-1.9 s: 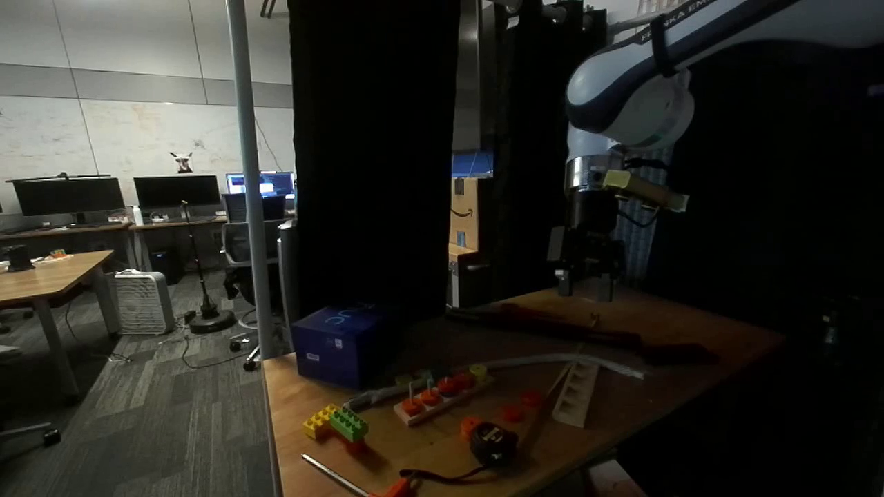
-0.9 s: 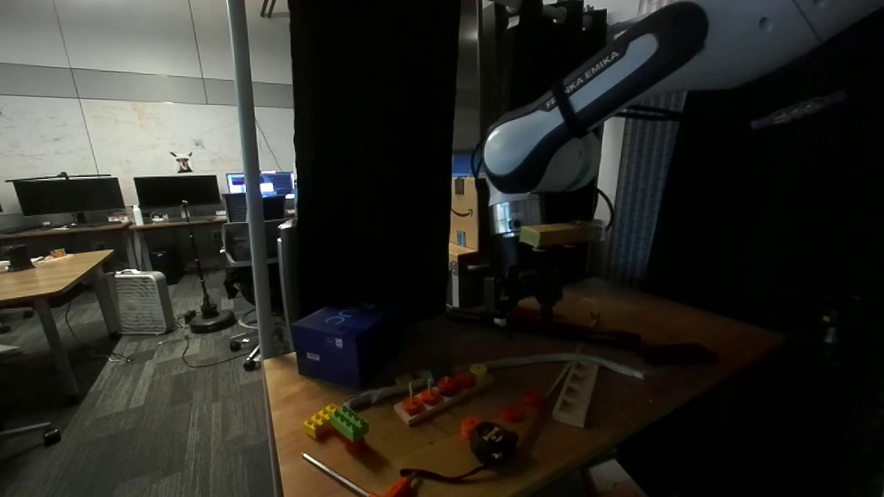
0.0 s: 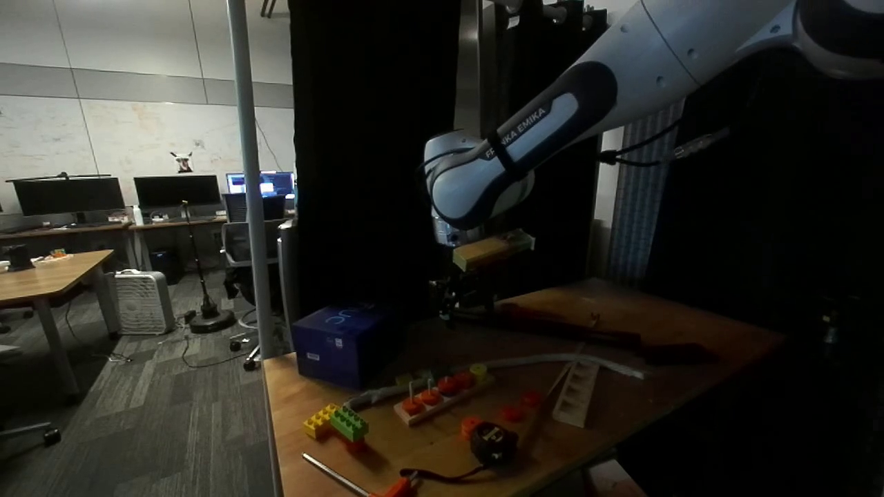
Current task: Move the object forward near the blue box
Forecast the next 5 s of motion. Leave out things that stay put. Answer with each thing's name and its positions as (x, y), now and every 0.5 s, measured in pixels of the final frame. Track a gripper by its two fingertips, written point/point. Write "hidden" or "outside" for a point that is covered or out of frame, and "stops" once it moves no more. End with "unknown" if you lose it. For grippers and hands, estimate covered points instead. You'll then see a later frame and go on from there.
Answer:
gripper: (489, 311)/(453, 327) (476, 321)/(441, 335) (473, 339)/(439, 354) (465, 354)/(432, 370) (458, 366)/(427, 384) (454, 366)/(424, 384) (452, 366)/(422, 384) (449, 363)/(419, 381) (452, 361)/(421, 378) (451, 361)/(420, 377) (447, 366)/(423, 379)

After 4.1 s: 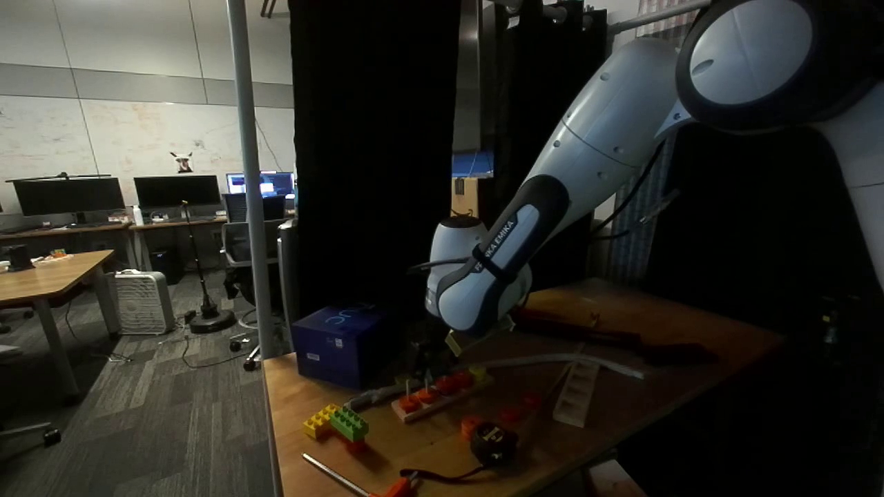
small dark green toy: (414, 381) (414, 380) (414, 379) (414, 377) (414, 369) (416, 353) (419, 341) (424, 343) (422, 348) (417, 352) (417, 358)
gripper: (452, 361)/(421, 378) (451, 361)/(420, 378) (445, 367)/(424, 378) (441, 365)/(425, 373) (435, 355)/(419, 363) (443, 339)/(427, 348) (442, 327)/(427, 334) (451, 336)/(436, 342) (439, 340)/(424, 346) (437, 343)/(422, 348) (440, 348)/(425, 352)

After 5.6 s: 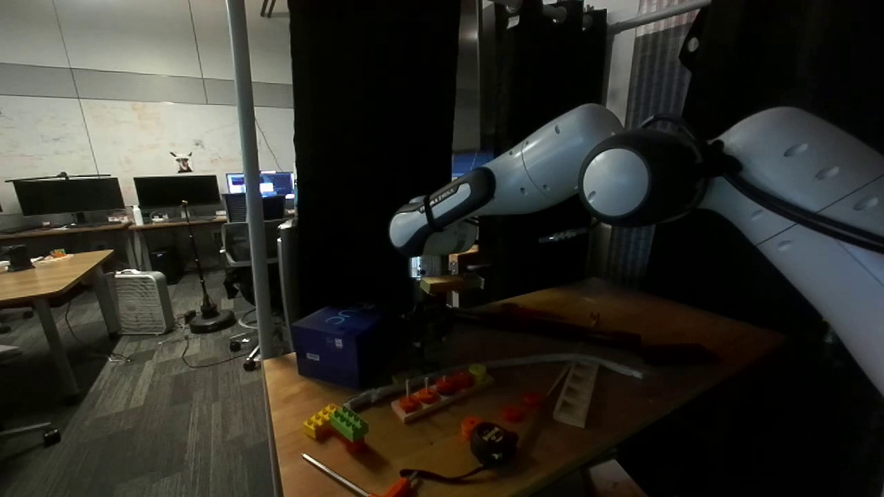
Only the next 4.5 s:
gripper: (440, 352)/(424, 356) (439, 356)/(424, 359) (439, 356)/(423, 360) (445, 352)/(417, 358) (440, 342)/(408, 349) (431, 295)/(394, 305) (482, 258)/(443, 274) (554, 257)/(515, 276) (635, 235)/(605, 251) (685, 223)/(657, 233)

